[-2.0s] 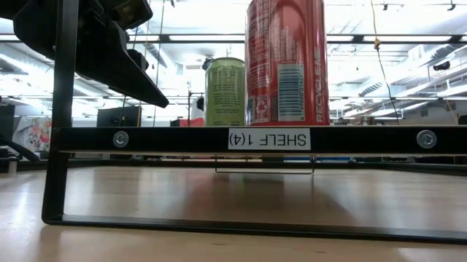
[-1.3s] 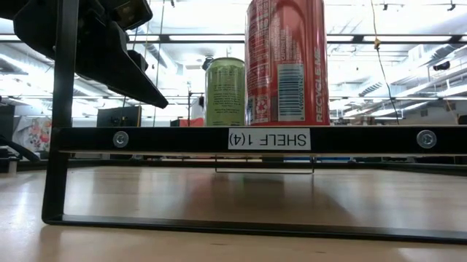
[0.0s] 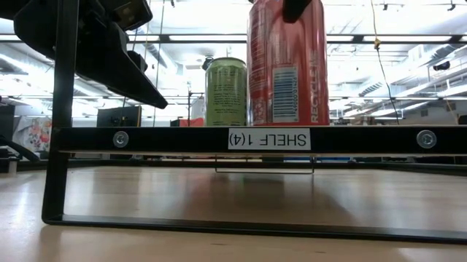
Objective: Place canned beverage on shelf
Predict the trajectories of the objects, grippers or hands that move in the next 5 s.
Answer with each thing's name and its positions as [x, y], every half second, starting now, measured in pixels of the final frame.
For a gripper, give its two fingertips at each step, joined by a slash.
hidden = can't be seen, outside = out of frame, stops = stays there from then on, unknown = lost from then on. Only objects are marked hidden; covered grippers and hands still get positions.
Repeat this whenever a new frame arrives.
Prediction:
red soda can: [287, 63] [301, 64] [312, 56] [297, 51] [282, 60] [295, 61] [307, 62] [314, 62] [319, 62] [325, 63] [329, 61]
robot's left gripper: [166, 105]/[159, 99] [166, 105]/[159, 99] [166, 105]/[159, 99] [164, 86]/[155, 75] [161, 77]/[151, 63] stops
robot's right gripper: [291, 20]/[263, 51] [300, 25]/[289, 61] [307, 27]/[303, 63] outside/[270, 24] outside/[260, 17] [237, 7]/[247, 37] [247, 22]/[256, 46] outside/[276, 5] [307, 7]/[284, 35] [313, 16]/[315, 51] [317, 16]/[315, 51]

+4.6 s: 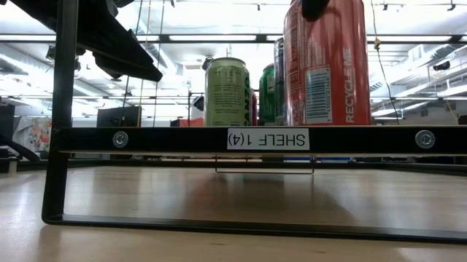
robot's left gripper: [161, 76]/[151, 62] [161, 76]/[151, 62] [161, 77]/[151, 63] [161, 77]/[151, 63] [160, 74]/[149, 60] [165, 44]/[151, 32] [180, 35]/[172, 22] [164, 66]/[161, 58] [150, 50]/[151, 41] [151, 61]/[149, 52] [137, 63]/[134, 55]
robot's right gripper: [312, 16]/[316, 51] [326, 10]/[322, 52] [330, 12]/[327, 56] outside/[322, 38] outside/[315, 0] outside outside/[340, 21] [364, 26]/[353, 54] [369, 48]/[361, 71] [368, 62]/[360, 86] [362, 66]/[360, 88]

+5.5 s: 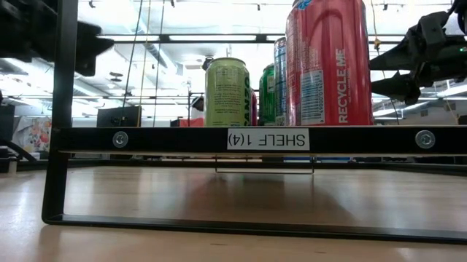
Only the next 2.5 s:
robot's left gripper: [115, 45]/[102, 33] [108, 42]/[93, 23] stops

